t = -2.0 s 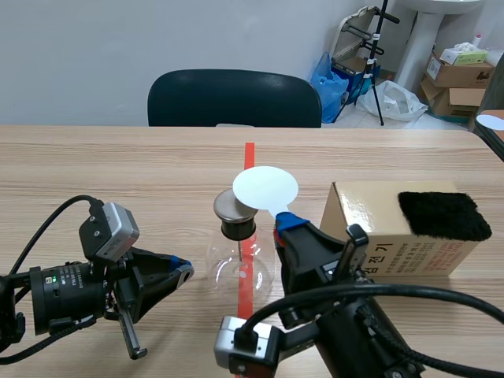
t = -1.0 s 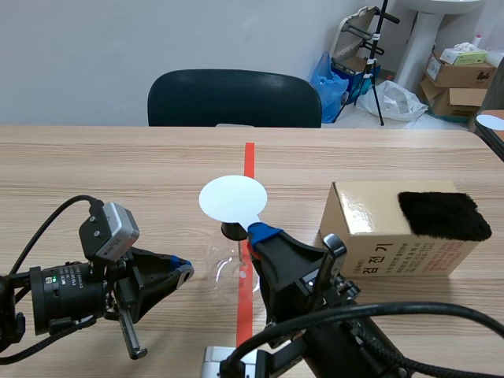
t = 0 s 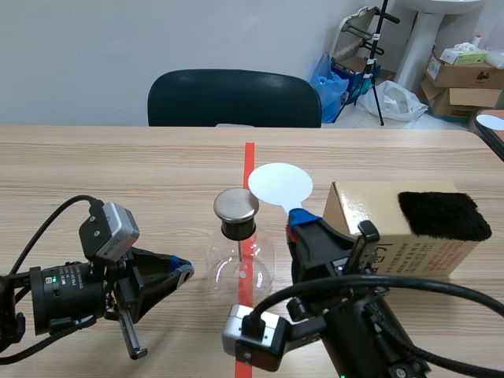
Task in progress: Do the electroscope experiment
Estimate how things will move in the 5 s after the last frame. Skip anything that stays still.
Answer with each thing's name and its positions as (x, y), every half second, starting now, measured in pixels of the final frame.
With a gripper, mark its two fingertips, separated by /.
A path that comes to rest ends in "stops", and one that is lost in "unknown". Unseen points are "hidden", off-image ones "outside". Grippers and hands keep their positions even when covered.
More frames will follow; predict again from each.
white plastic paddle with red-taped handle: (283, 198) (338, 192) (347, 192) (346, 192) (346, 192) (346, 192) (346, 192) (346, 192) (346, 191) (349, 187) (352, 182)
robot's right gripper: (295, 224)/(295, 223) (346, 216)/(346, 215) (350, 216)/(351, 215) (350, 216)/(351, 215) (349, 216)/(349, 215) (349, 216)/(349, 215) (349, 216)/(349, 215) (349, 216)/(349, 215) (349, 216)/(350, 215) (349, 216)/(350, 215) (355, 208)/(355, 207)

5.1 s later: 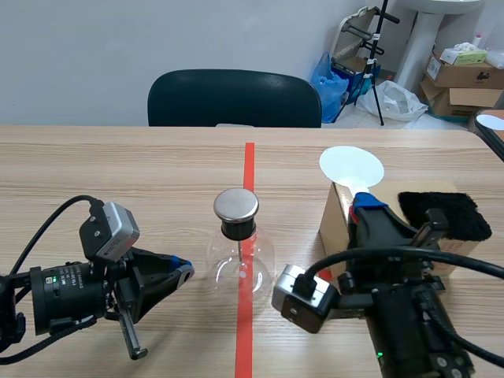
white plastic paddle with red-taped handle: (353, 181) (364, 196) (376, 210) (382, 221) stops
robot's left gripper: (193, 271)/(193, 271) (168, 278)/(168, 278) (115, 297)/(115, 297) (85, 237)/(116, 346) stops
robot's right gripper: (360, 208)/(360, 207) (392, 218)/(393, 217) (386, 232)/(387, 231) (390, 243)/(391, 242) (392, 245)/(393, 244) (388, 254)/(397, 235) (382, 269)/(408, 216) stops

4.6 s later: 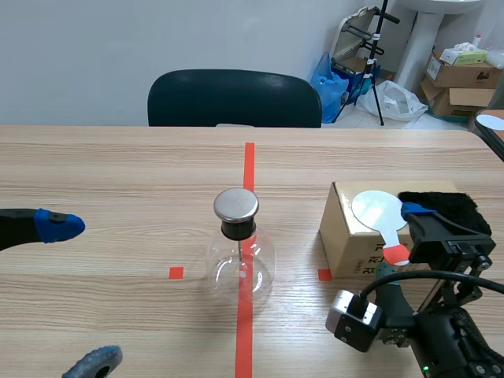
robot's left gripper: (85, 235)/(115, 348) (85, 235)/(115, 348) (85, 235)/(115, 348) (85, 235)/(115, 348) (85, 235)/(115, 348) (85, 235)/(115, 347) (84, 234)/(115, 347) (86, 238)/(125, 340) (45, 153)/(145, 217) (43, 144)/(143, 205) (43, 146)/(143, 206)
robot's right gripper: (382, 269)/(409, 216) (382, 269)/(409, 216) (382, 269)/(409, 216) (382, 269)/(409, 216) (382, 269)/(409, 216) (385, 268)/(413, 216) (399, 287)/(440, 230) (379, 291)/(462, 219) (352, 216)/(440, 148) (322, 192)/(401, 132) (348, 218)/(432, 167)

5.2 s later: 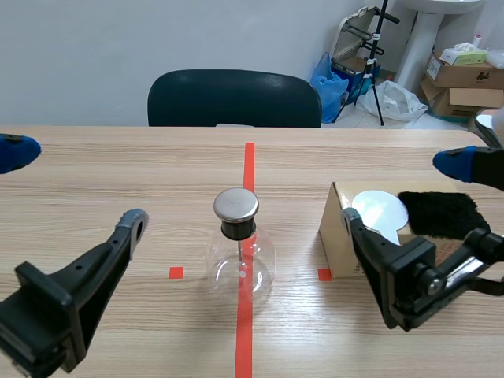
robot's left gripper: (45, 153)/(143, 213) (50, 159)/(144, 223) (52, 155)/(144, 219) (52, 155)/(144, 219) (52, 155)/(144, 219) (53, 158)/(144, 222) (53, 160)/(144, 223) stops
robot's right gripper: (348, 221)/(431, 170) (350, 233)/(431, 183) (349, 228)/(431, 178) stops

